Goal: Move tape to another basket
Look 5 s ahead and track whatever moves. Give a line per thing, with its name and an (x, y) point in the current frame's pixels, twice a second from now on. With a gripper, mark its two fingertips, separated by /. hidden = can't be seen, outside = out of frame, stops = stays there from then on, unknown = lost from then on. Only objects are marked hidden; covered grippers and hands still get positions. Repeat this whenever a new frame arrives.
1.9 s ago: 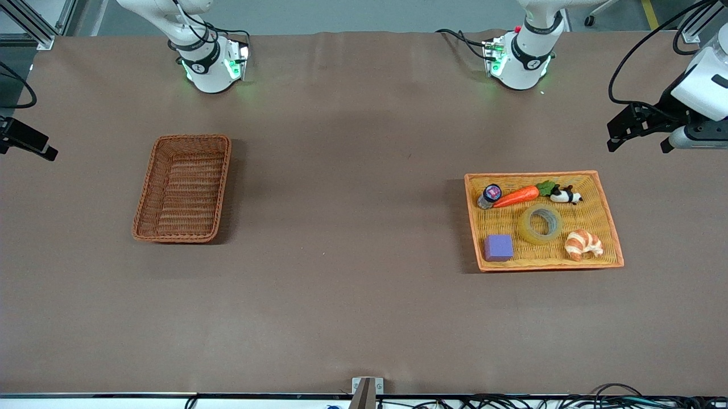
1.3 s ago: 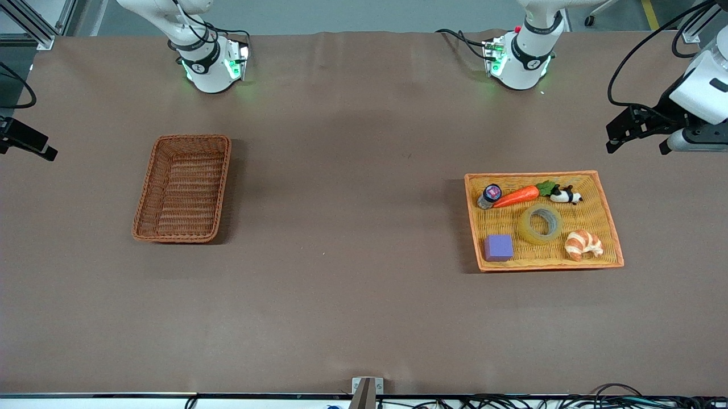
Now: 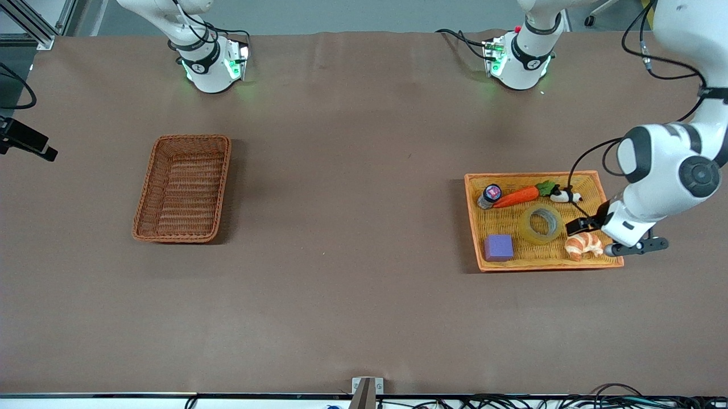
yellow tape roll: (540, 225) (540, 225) (540, 225) (540, 225) (539, 228) (446, 220) (357, 202) (336, 209) stops
robot's left gripper: (570, 234)/(600, 229) (550, 235)/(575, 231) (546, 228)/(569, 225) (553, 227)/(560, 227) (560, 228)/(568, 228) (455, 218)/(463, 218) (366, 198)/(373, 198) (345, 205)/(351, 205) (337, 211)/(359, 210) (434, 229)/(474, 222) (583, 229)/(632, 221)
robot's right gripper: (9, 150)/(54, 156) (10, 150)/(54, 156) (10, 150)/(54, 156) (9, 150)/(54, 157) (9, 150)/(54, 157) (9, 150)/(53, 157) (8, 150)/(53, 157) (27, 161)/(71, 165) (146, 199)/(189, 192) (234, 222)/(270, 216) (289, 225)/(320, 219)

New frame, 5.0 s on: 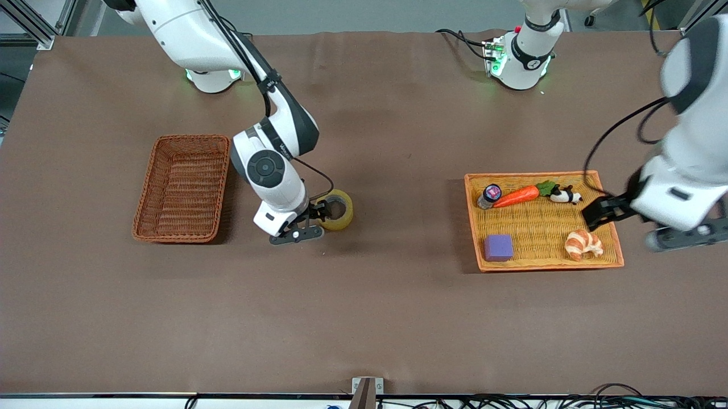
yellow tape roll: (333, 210) (333, 210) (333, 210) (333, 210) (318, 209) (205, 212) (181, 199) (183, 194) (184, 199) stops
robot's left gripper: (589, 227)/(638, 218) (636, 169)/(691, 163) (634, 147)/(685, 141) (630, 136)/(680, 131) (630, 143)/(679, 138) stops
robot's right gripper: (290, 224)/(321, 218) (300, 218)/(329, 211) (309, 214)/(337, 207) (315, 216)/(326, 213) (304, 212)/(311, 211) (187, 218)/(195, 217) (157, 206)/(164, 204) (168, 201)/(174, 199) (157, 206)/(173, 199) (109, 211)/(143, 202) (71, 195)/(110, 192)

